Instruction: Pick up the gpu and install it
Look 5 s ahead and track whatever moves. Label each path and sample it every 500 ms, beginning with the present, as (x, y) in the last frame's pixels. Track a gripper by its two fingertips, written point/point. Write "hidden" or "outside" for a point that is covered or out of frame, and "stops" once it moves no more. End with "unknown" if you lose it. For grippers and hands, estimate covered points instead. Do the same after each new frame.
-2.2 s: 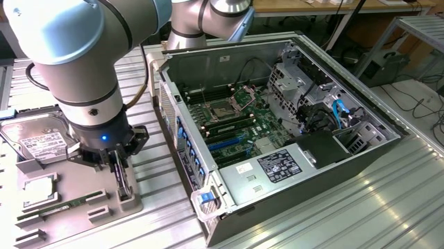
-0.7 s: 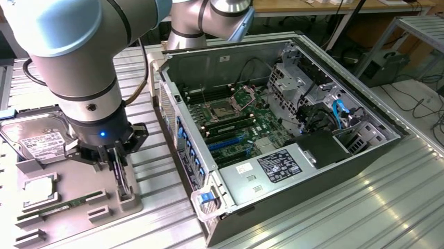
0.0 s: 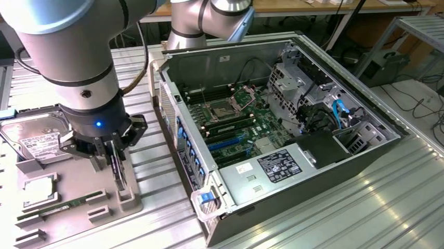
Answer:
slim graphics card: (116, 163) (113, 156) (111, 150) (110, 148) (110, 147) (110, 146) (109, 145) stops
gripper: (121, 158)/(112, 161) (118, 149)/(108, 152) (117, 145)/(107, 148) (117, 144)/(106, 147) (116, 143)/(106, 146) (116, 142)/(105, 145) (116, 142)/(105, 145) stops

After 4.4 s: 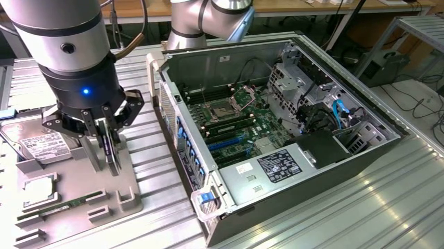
slim graphics card: (108, 143) (108, 142) (107, 141) (107, 140) (107, 139) (106, 138) (106, 137) (106, 136) stops
gripper: (115, 140)/(104, 143) (115, 139)/(104, 142) (115, 138)/(104, 141) (114, 137)/(103, 140) (114, 136)/(103, 139) (114, 135)/(103, 138) (114, 134)/(102, 137) (113, 133)/(102, 136) stops

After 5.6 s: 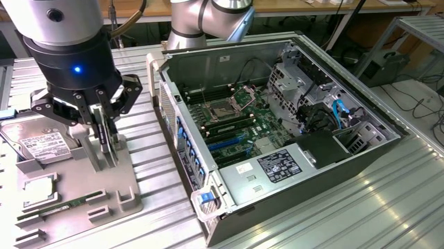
slim graphics card: (104, 132) (104, 131) (103, 130) (102, 127) (101, 125) (101, 122) (100, 120) (99, 118) (98, 116) stops
gripper: (112, 130)/(100, 133) (112, 129)/(100, 132) (111, 128)/(99, 131) (110, 125)/(98, 128) (109, 122)/(97, 125) (109, 121)/(97, 124) (108, 118)/(96, 121) (107, 117)/(95, 120) (107, 115)/(94, 118) stops

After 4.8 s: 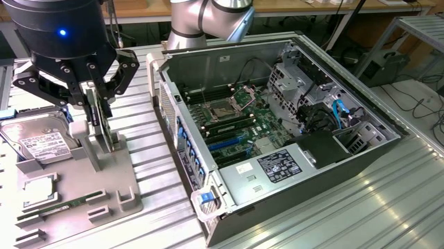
slim graphics card: (98, 115) (97, 114) (97, 112) (96, 111) (96, 111) (96, 110) (95, 109) (95, 108) (95, 106) (94, 105) (93, 103)
gripper: (107, 114)/(94, 117) (106, 113)/(93, 115) (106, 112)/(93, 114) (106, 111)/(92, 114) (105, 110)/(92, 113) (105, 109)/(92, 112) (105, 108)/(91, 111) (104, 107)/(91, 110) (104, 106)/(90, 109) (103, 104)/(90, 107) (103, 102)/(89, 105)

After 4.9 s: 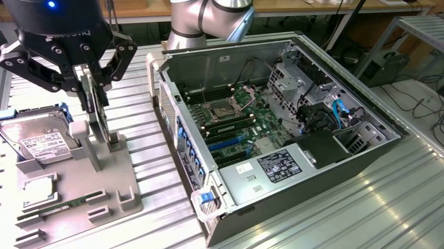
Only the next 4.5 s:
slim graphics card: (94, 103) (93, 101) (92, 99) (91, 96) (90, 94) (89, 90) (88, 86) (86, 83) (85, 79) (84, 75)
gripper: (103, 102)/(89, 105) (102, 100)/(88, 103) (101, 98)/(87, 101) (101, 96)/(86, 99) (100, 94)/(86, 97) (99, 92)/(85, 95) (99, 90)/(84, 92) (98, 87)/(83, 89) (96, 82)/(81, 85) (94, 77)/(79, 79)

